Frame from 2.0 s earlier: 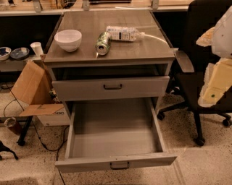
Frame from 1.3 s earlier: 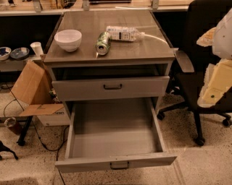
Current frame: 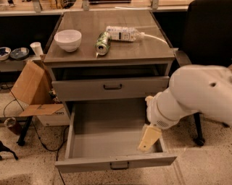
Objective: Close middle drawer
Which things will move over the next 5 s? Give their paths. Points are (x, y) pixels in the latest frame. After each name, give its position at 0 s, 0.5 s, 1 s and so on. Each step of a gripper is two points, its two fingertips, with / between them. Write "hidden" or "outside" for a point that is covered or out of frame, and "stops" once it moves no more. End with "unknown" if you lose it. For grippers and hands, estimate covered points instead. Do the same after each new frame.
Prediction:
grey drawer with black handle: (115, 136) (115, 136) (115, 136) (115, 136) (115, 136) (115, 136) (115, 136) (115, 136) (115, 136) (115, 136) (114, 130)
robot gripper: (146, 99)/(141, 150) (136, 112)/(125, 155) (136, 113)/(122, 153) (144, 116)/(129, 155) (158, 123)/(142, 162) (158, 128)/(148, 166) (152, 133)/(152, 170) (150, 133)/(150, 170) (147, 133)/(146, 166) (143, 135)/(143, 162) (140, 137)/(140, 152)

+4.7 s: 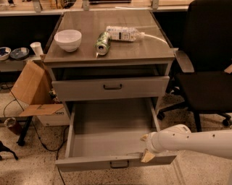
grey drawer with black handle: (115, 135) (114, 128) (114, 125) (114, 124) (114, 124) (114, 124) (114, 124) (114, 124) (114, 123) (113, 120) (113, 117)
robot gripper: (141, 138)/(142, 161) (140, 136)/(139, 148) (140, 128)/(139, 147) (141, 118)/(139, 150) (143, 120)/(140, 150) (146, 128)/(143, 149) (146, 135)/(144, 146) (145, 140)/(144, 144) (145, 141)/(144, 145) (147, 138)/(146, 144) (150, 130)/(146, 145)

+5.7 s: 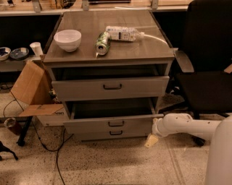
grey drawer with black handle: (113, 112) (113, 112) (113, 112) (113, 112) (113, 112) (113, 111) (113, 111) (112, 110) (112, 109) (112, 108) (112, 106)
robot gripper: (154, 120)/(146, 146) (154, 120)/(144, 144) (150, 127)/(145, 139) (147, 132)/(146, 134) (145, 126)/(145, 128) (142, 121)/(142, 123) (141, 120)/(141, 122) (140, 119)/(140, 121) (139, 117)/(139, 119) (137, 115)/(138, 118) (135, 114)/(136, 116)

